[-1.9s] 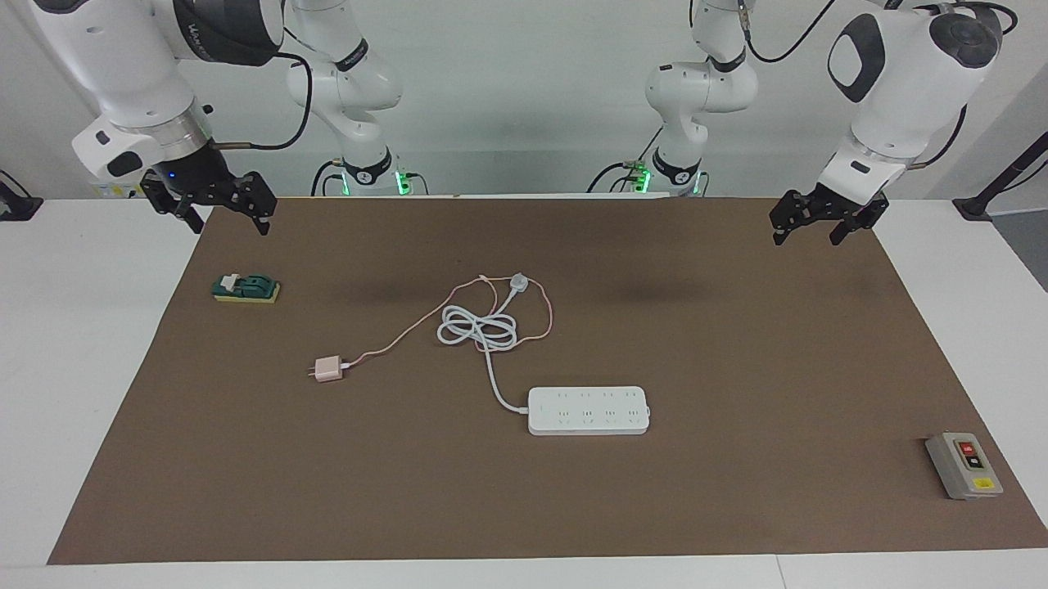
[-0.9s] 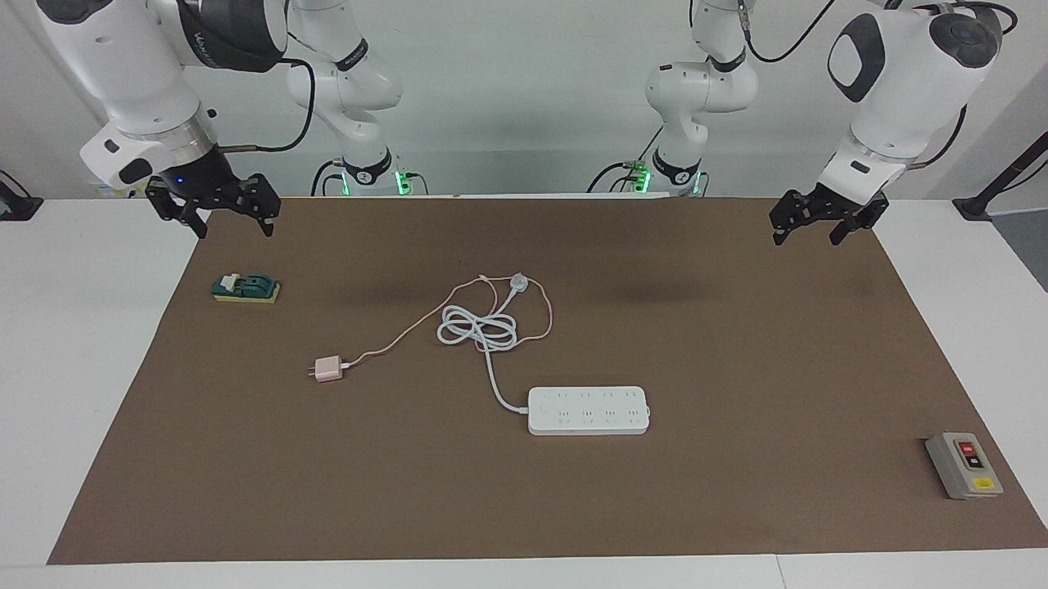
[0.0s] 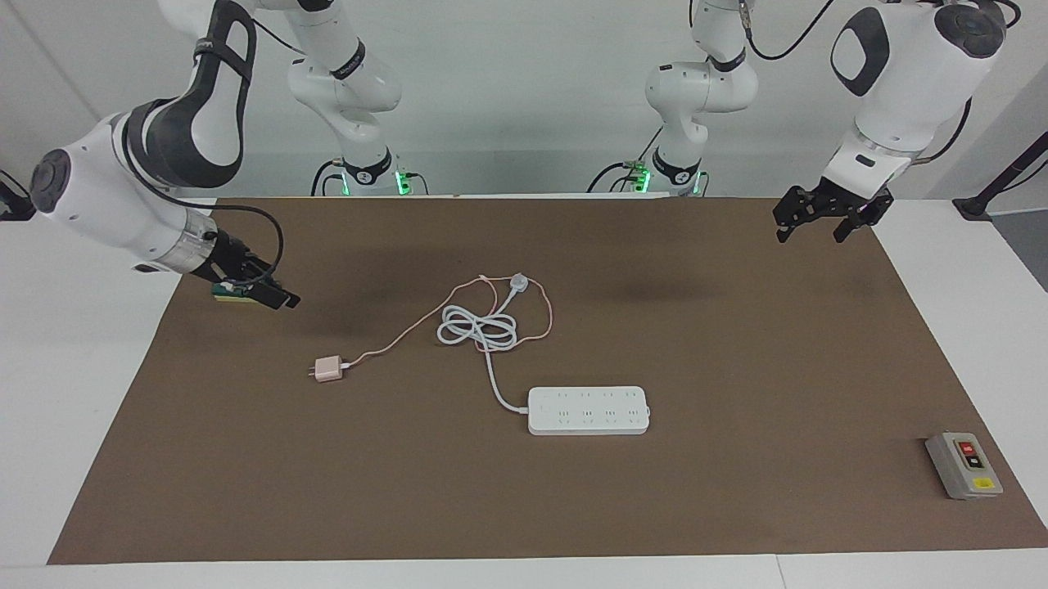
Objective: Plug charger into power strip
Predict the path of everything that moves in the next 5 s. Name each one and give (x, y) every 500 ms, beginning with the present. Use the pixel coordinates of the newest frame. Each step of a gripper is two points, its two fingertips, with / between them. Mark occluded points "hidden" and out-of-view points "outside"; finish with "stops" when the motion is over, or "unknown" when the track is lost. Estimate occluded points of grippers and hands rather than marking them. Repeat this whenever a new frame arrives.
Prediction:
pink charger: (327, 368) (327, 368) (327, 368) (327, 368) (327, 368) (327, 368) (332, 368) (360, 355) (453, 328) (533, 321) (561, 324)
robot's left gripper: (784, 238)/(836, 237) (753, 232)/(798, 241) (706, 242)/(729, 263) (670, 258)/(672, 286) (614, 286)/(606, 313) (583, 278)/(576, 306) (585, 284)/(579, 312) (587, 286)/(581, 313) (593, 289)/(587, 316) stops
robot's right gripper: (269, 272)/(294, 299) (297, 296)/(309, 332) (319, 324)/(324, 364) (324, 340)/(328, 379) (324, 348)/(329, 386) (326, 363)/(328, 384) (328, 364)/(330, 383) (363, 345)/(365, 367) (442, 321)/(447, 344) (524, 314)/(529, 337) (558, 317)/(561, 339)

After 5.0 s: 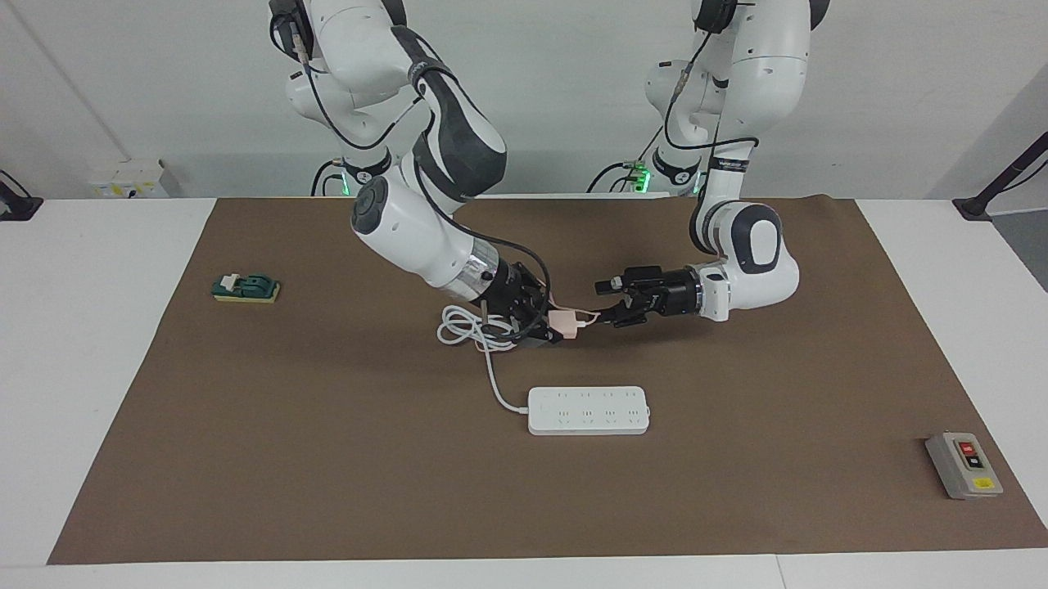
pink charger: (562, 324) (586, 321) (589, 319) (592, 318) (593, 317) (593, 317) (593, 317) (593, 317) (617, 327) (645, 335) (691, 345)
robot's left gripper: (599, 290)/(592, 317) (601, 290)/(593, 318) (605, 295)/(597, 323) (607, 299)/(599, 328) (606, 305)/(599, 332) (602, 305)/(597, 330) (592, 312)/(591, 322) (592, 313)/(591, 323) (616, 322)/(615, 332) (645, 332)/(650, 339) (677, 340)/(689, 344)
robot's right gripper: (559, 317)/(562, 340) (579, 313)/(583, 335) (579, 312)/(584, 334) (583, 309)/(588, 331) (583, 309)/(588, 331) (582, 310)/(587, 331) (582, 309)/(587, 331) (580, 298)/(588, 336) (552, 303)/(557, 347) (489, 297)/(493, 341) (394, 293)/(421, 320)

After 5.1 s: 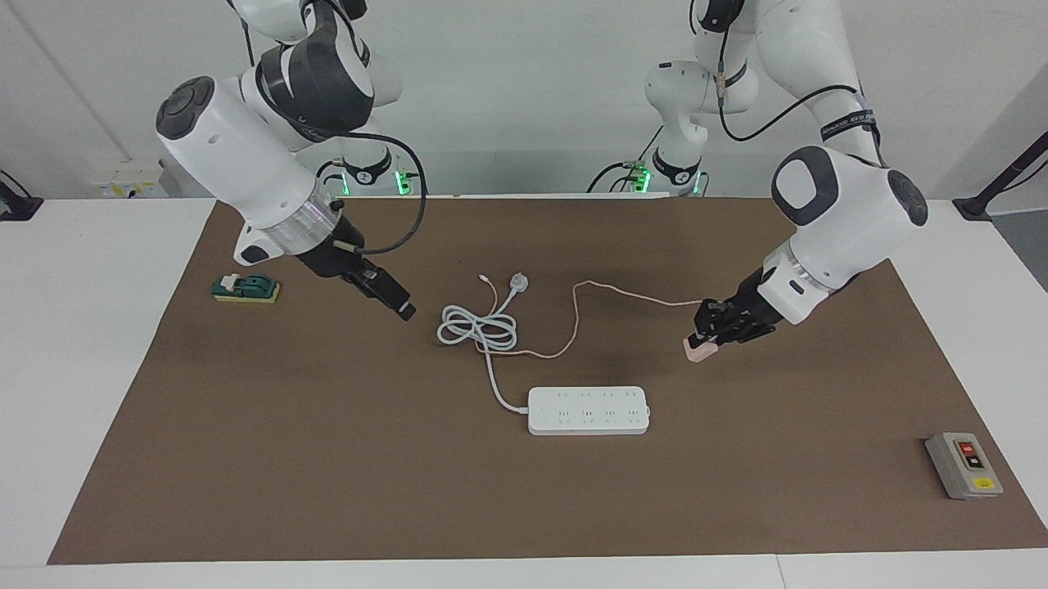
pink charger: (701, 347) (751, 357) (763, 363) (749, 364) (722, 367) (690, 372) (658, 377) (641, 381) stops
robot's left gripper: (693, 343)/(706, 346) (754, 354)/(771, 355) (758, 362)/(771, 359) (759, 366)/(767, 358) (694, 359)/(698, 346) (634, 370)/(631, 355) (652, 381)/(646, 366) (647, 392)/(642, 377) (641, 392)/(636, 377) stops
robot's right gripper: (378, 293)/(411, 315) (279, 287)/(337, 286) (232, 230)/(294, 228) (225, 205)/(284, 206) stops

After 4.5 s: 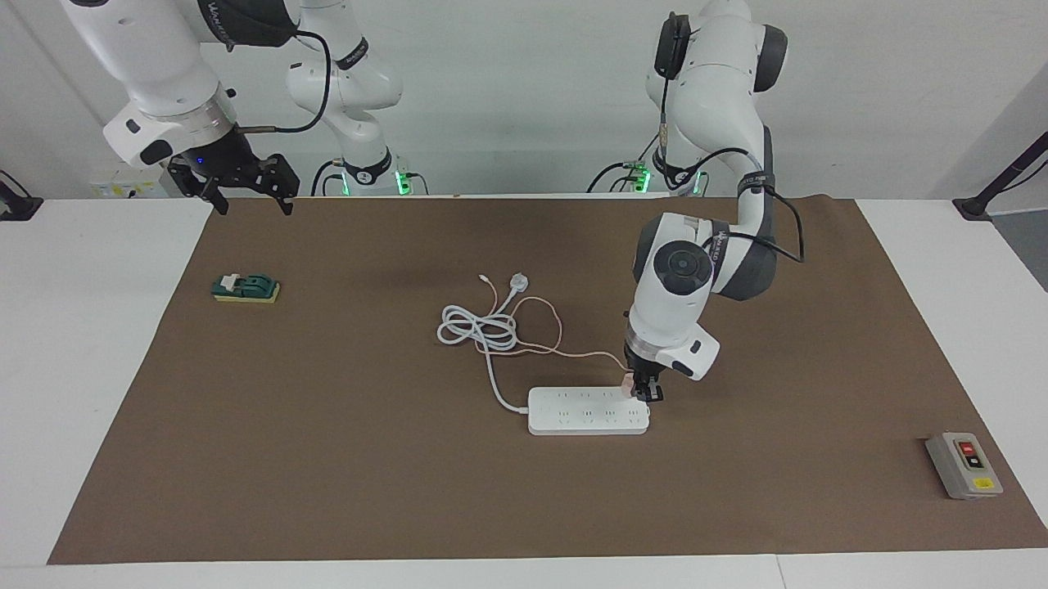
robot's left gripper: (636, 393)/(632, 378) (637, 394)/(633, 379) (642, 396)/(638, 381) (636, 394)/(633, 379) (635, 395)/(632, 380) (635, 396)/(631, 382) (634, 396)/(631, 382) (634, 397)/(630, 383) (630, 404)/(626, 378) (644, 406)/(636, 363) (678, 371)/(676, 327)

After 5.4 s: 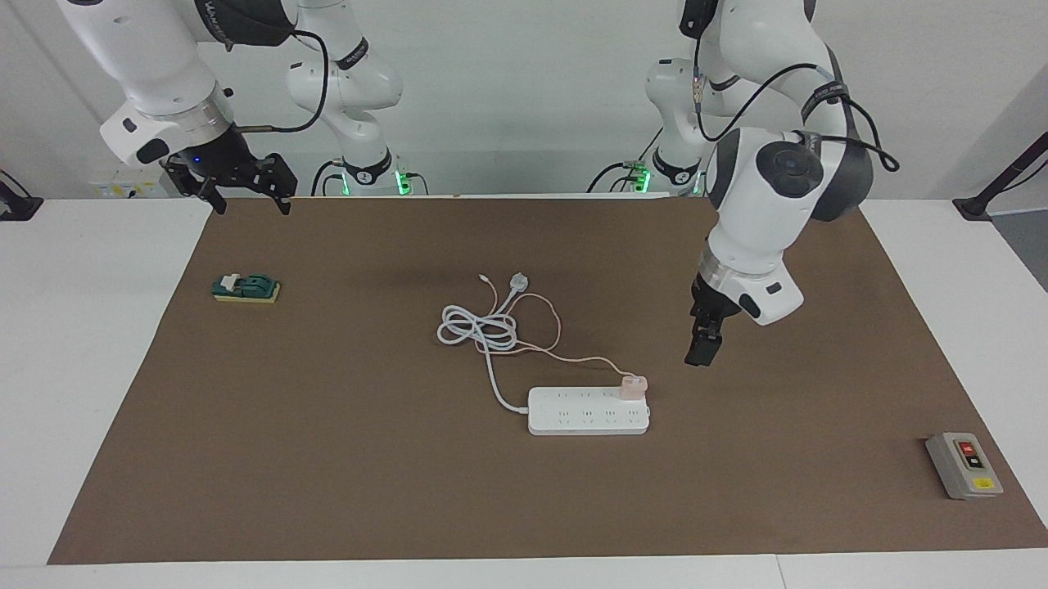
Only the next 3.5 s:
robot's left gripper: (725, 344)/(737, 303) (787, 310)/(820, 284) (829, 262)/(876, 249) (815, 227)/(863, 218) (791, 230)/(843, 224) (787, 226)/(841, 225) stops

